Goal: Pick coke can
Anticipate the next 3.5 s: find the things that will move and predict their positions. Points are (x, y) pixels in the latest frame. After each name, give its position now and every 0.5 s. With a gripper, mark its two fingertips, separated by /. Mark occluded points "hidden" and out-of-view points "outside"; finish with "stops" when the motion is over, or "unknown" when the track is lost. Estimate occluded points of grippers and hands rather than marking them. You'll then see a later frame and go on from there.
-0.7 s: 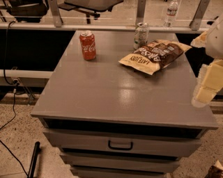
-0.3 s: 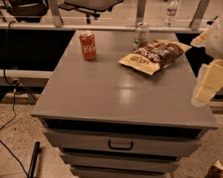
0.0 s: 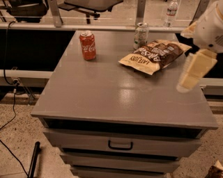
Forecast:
robot gripper: (182, 89)/(182, 34) (149, 70)/(159, 21) (124, 60)/(138, 18) (101, 53)/(120, 20) (87, 52)/(105, 26) (81, 53)/(96, 32) (79, 51)/(86, 38) (80, 46)/(86, 36)

